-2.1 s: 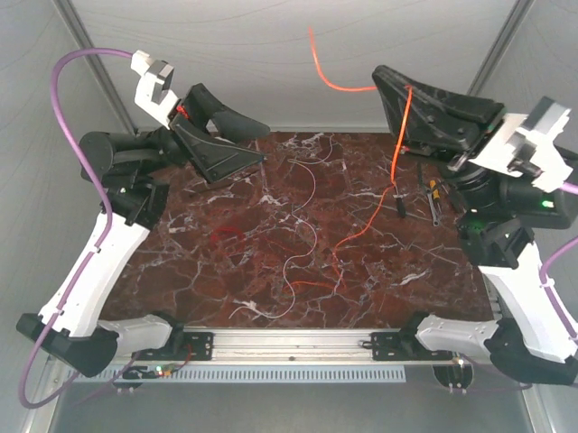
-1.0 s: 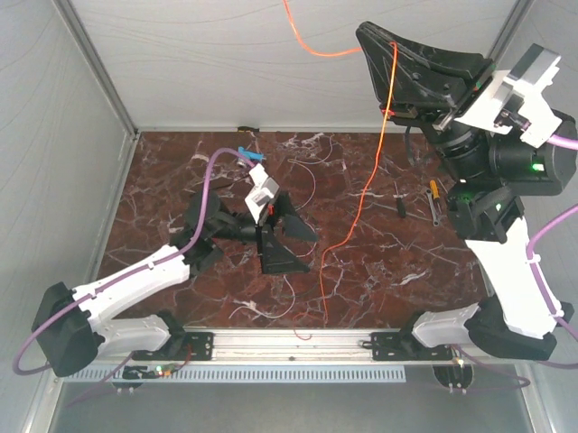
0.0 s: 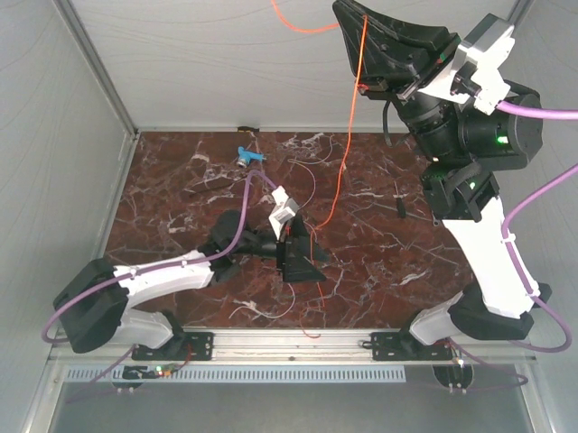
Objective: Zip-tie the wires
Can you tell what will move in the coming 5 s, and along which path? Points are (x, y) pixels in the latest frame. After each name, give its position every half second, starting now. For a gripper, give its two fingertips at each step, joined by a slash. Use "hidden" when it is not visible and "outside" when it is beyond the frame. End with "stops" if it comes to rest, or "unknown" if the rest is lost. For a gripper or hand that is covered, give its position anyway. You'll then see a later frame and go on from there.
orange wire: (347, 152) (346, 153) (338, 179) (327, 198) (301, 212) (296, 233) (301, 240) (307, 242) stops
robot's left gripper: (331, 260)/(327, 277) (329, 273)/(329, 274) (308, 267)/(308, 268) (296, 264)/(297, 265) (294, 279)/(295, 279) (291, 282)/(292, 282) (290, 300)/(291, 301) (295, 309)/(297, 309) (289, 300)/(301, 302) (276, 295)/(295, 299) (256, 273)/(284, 279)
robot's right gripper: outside outside (340, 56)/(343, 55) (347, 89)/(349, 88) (332, 132)/(333, 132) (329, 140)/(331, 139) (328, 148)/(330, 147) (328, 151)/(331, 150) (316, 163)/(337, 155) (310, 144)/(338, 136) (299, 138)/(330, 127)

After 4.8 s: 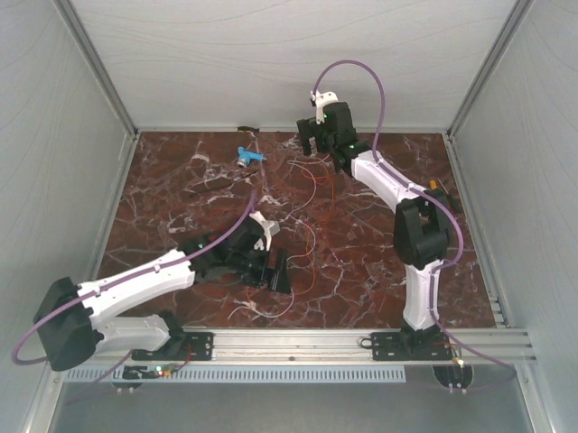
red wire: (235, 237) (235, 237) (235, 237) (235, 237) (235, 237) (235, 237) (235, 237) (235, 235) (229, 214) (218, 182) (236, 190)
robot's left gripper: (267, 286)/(291, 291) (242, 254)/(272, 259) (213, 230)/(245, 230) (192, 222)/(222, 212) (193, 211)/(212, 201) (200, 215)/(210, 210) (205, 217)/(212, 215) (212, 218)/(216, 217) (212, 213)/(212, 213) (194, 168)/(195, 168) (213, 155)/(214, 155)
robot's right gripper: (305, 142)/(334, 133) (294, 134)/(326, 120) (316, 144)/(353, 137) (327, 193)/(360, 186) (306, 235)/(334, 219) (304, 233)/(332, 217) (304, 233)/(332, 218) (304, 233)/(332, 218) (304, 233)/(333, 218) (296, 223)/(323, 205) (283, 205)/(305, 177)

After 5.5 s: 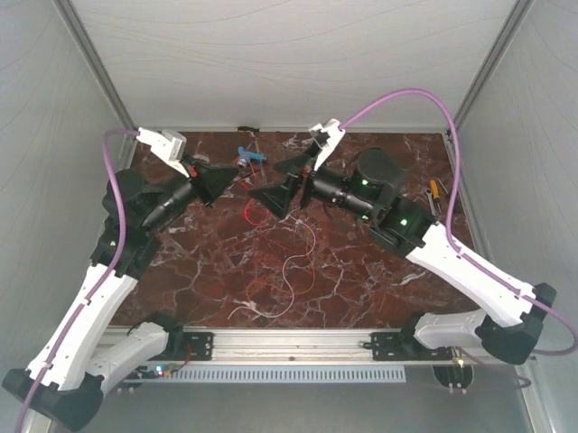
red wire: (255, 198) (258, 204) (264, 193) (269, 183) (270, 180) (277, 167) (288, 152) (290, 156) (287, 203) (296, 231) (302, 242)
robot's left gripper: (237, 167)/(238, 167) (241, 170)/(242, 170) (233, 172)/(255, 187) (243, 195)/(260, 212) (263, 198)/(265, 201) (246, 196)/(247, 196) (228, 212)/(229, 212) (207, 216)/(208, 215) (223, 220)/(224, 220) (246, 256)/(247, 256) (258, 291)/(258, 291)
robot's right gripper: (249, 190)/(272, 165) (249, 178)/(255, 174) (256, 172)/(257, 171) (264, 153)/(266, 151) (265, 153)/(266, 152) (294, 131)/(296, 130) (334, 101)/(336, 100) (363, 65)/(366, 63) (322, 131)/(324, 130) (351, 145)/(353, 145) (345, 164)/(346, 164)

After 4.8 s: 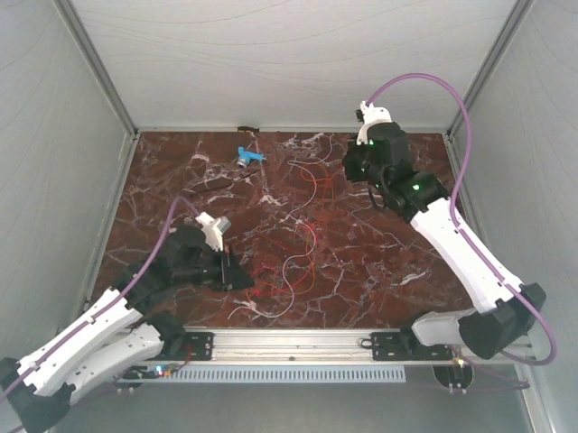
red wire: (301, 242) (305, 243) (303, 245) (300, 245) (297, 245) (296, 247) (296, 250) (296, 253) stops
robot's left gripper: (254, 283)/(255, 283) (258, 297)/(259, 297) (262, 305)/(263, 305) (265, 302)/(266, 302) (261, 316)/(262, 315) (259, 322)/(261, 322) (255, 321)/(271, 321) (253, 298)/(281, 303) (229, 263)/(259, 270) (206, 227)/(242, 232) (191, 190)/(220, 176)
robot's right gripper: (344, 160)/(346, 160) (342, 160)/(344, 160) (335, 166)/(336, 166) (332, 163)/(333, 163) (327, 158)/(328, 158) (322, 170)/(325, 170) (317, 175)/(327, 174) (319, 186)/(332, 183) (314, 256)/(325, 250) (317, 244)/(329, 238) (318, 233)/(330, 230)

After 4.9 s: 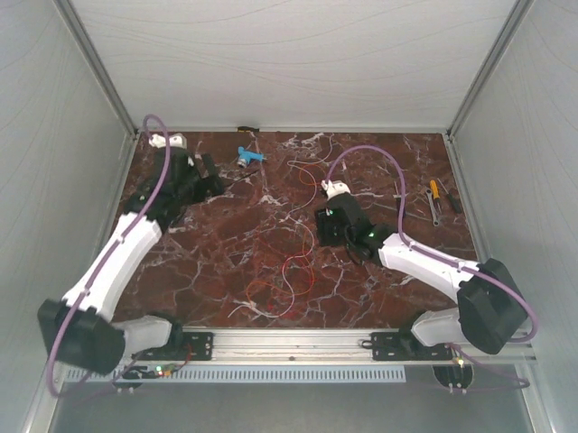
black zip tie: (224, 186) (224, 186) (224, 186) (224, 191) (223, 197) (216, 195) (223, 172) (238, 174) (251, 193) (252, 197) (259, 205)
robot's left gripper: (191, 194)/(222, 183) (191, 202)/(203, 180) (204, 194)/(209, 177) (201, 203)/(203, 192) (195, 198)/(195, 197) (193, 176)/(193, 175) (187, 136)/(187, 135) (223, 141)/(224, 141) (232, 157)/(232, 157) (232, 158)/(232, 158) (229, 167)/(239, 172)
robot's right gripper: (318, 234)/(331, 230) (318, 237)/(330, 234) (317, 235)/(328, 233) (317, 236)/(328, 233) (316, 236)/(327, 233) (317, 235)/(328, 232) (303, 212)/(327, 202) (276, 200)/(293, 179) (250, 211)/(257, 196) (248, 206)/(248, 205) (255, 214)/(255, 213)

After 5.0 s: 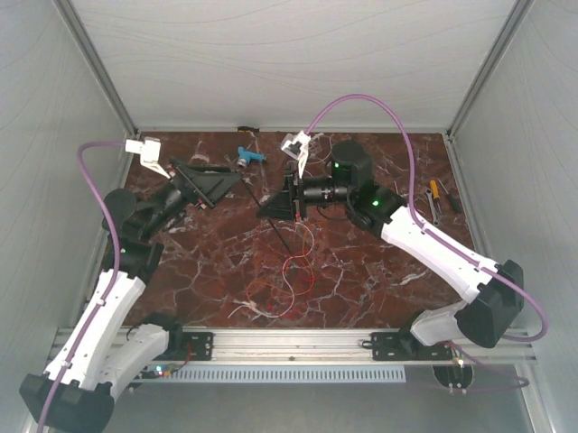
black zip tie: (259, 206) (261, 212) (261, 214) (260, 214) (258, 212) (256, 208) (254, 204) (254, 205) (257, 210) (262, 220) (271, 235)
robot's left gripper: (230, 167)/(239, 172) (238, 177)/(241, 181) (238, 178)/(239, 180) (237, 175)/(237, 177) (237, 175)/(238, 176) (236, 172)/(236, 173) (235, 169)/(235, 169) (231, 170)/(231, 170) (244, 182)/(244, 182) (250, 196)/(250, 196) (264, 214)/(265, 214)
robot's right gripper: (255, 215)/(255, 214) (256, 221)/(256, 220) (255, 222)/(255, 221) (256, 224)/(256, 223) (255, 223)/(255, 222) (253, 221)/(253, 220) (253, 223)/(256, 210) (309, 208)/(325, 204) (325, 216)/(343, 215) (327, 223)/(343, 223) (329, 232)/(346, 234)

